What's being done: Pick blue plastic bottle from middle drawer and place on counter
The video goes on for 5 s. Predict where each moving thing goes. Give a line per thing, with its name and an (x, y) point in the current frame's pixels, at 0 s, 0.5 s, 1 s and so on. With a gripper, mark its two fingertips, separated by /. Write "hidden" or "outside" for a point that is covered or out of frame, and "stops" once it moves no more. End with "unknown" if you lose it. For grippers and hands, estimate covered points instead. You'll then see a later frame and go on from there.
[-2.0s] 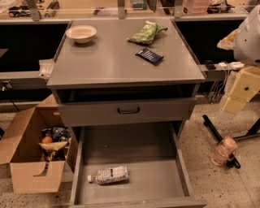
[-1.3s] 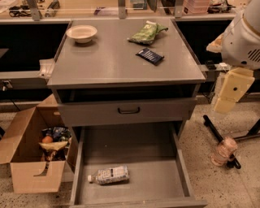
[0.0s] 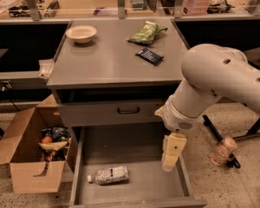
robot gripper: (167, 170)/(155, 113) (160, 173)/(147, 119) (151, 177)/(137, 125) (144, 179)/(130, 131) (137, 181)/(122, 136) (134, 183)/(120, 140) (131, 184)/(119, 144) (128, 186)/(118, 147) (123, 185)/(116, 153) (119, 183)/(114, 160) (115, 180)/(112, 164)

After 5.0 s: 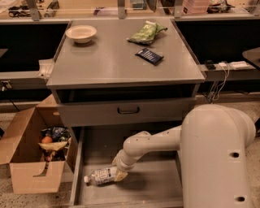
clear plastic bottle with white cap: (106, 175) (107, 173) (109, 169) (111, 165) (111, 163) (111, 159) (112, 147) (113, 138) (113, 129) (111, 105) (110, 96)
robot gripper: (115, 180)/(112, 164) (117, 178)/(114, 162) (120, 176)/(117, 159) (123, 173)/(119, 155) (124, 171)/(120, 153) (124, 167)/(120, 147) (124, 156)/(121, 134) (125, 148)/(121, 126) (126, 140)/(122, 118) (124, 115)/(120, 93) (122, 107)/(119, 85)

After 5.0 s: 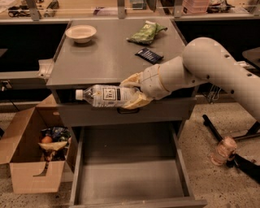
clear plastic bottle with white cap: (110, 96) (108, 89) (106, 66) (104, 46) (103, 39) (103, 41) (102, 45) (102, 46) (102, 46) (103, 49) (106, 57)
robot gripper: (122, 107)/(119, 85) (121, 100)/(119, 78) (118, 78)/(118, 57) (116, 59)/(117, 40) (113, 53)/(117, 36) (110, 53)/(114, 38) (108, 54)/(113, 40) (107, 54)/(112, 40) (106, 54)/(111, 41) (105, 56)/(111, 40) (102, 60)/(111, 39)

